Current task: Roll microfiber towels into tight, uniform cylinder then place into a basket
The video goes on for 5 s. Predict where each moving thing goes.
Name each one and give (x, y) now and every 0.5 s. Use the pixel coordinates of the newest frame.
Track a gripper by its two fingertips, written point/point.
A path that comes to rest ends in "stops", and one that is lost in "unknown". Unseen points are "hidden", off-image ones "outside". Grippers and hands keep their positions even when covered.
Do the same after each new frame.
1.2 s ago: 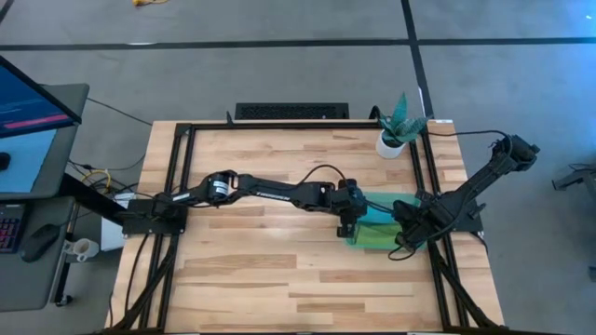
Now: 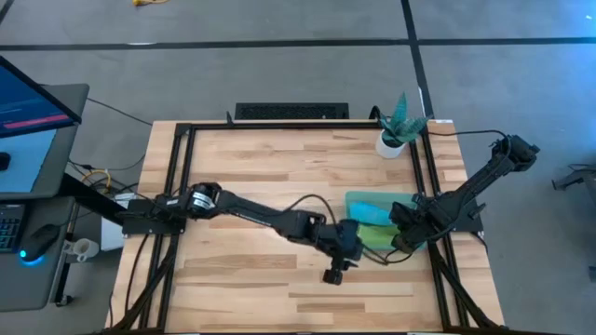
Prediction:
robot's left gripper: (360, 256)/(358, 263) (355, 277)/(352, 284) (351, 282)/(348, 290) (335, 280)/(332, 287) (305, 244)/(303, 252) (264, 211)/(262, 219) (242, 216)/(240, 224) (231, 206)/(229, 213) (229, 209)/(229, 210) (228, 218)/(228, 218) (228, 218)/(228, 218)
robot's right gripper: (398, 224)/(399, 222) (396, 227)/(401, 217) (397, 226)/(404, 215) (382, 231)/(385, 219) (372, 219)/(374, 205) (378, 207)/(379, 193) (369, 214)/(370, 201) (375, 204)/(377, 191) (385, 195)/(386, 184) (378, 221)/(375, 211) (374, 224)/(372, 215)

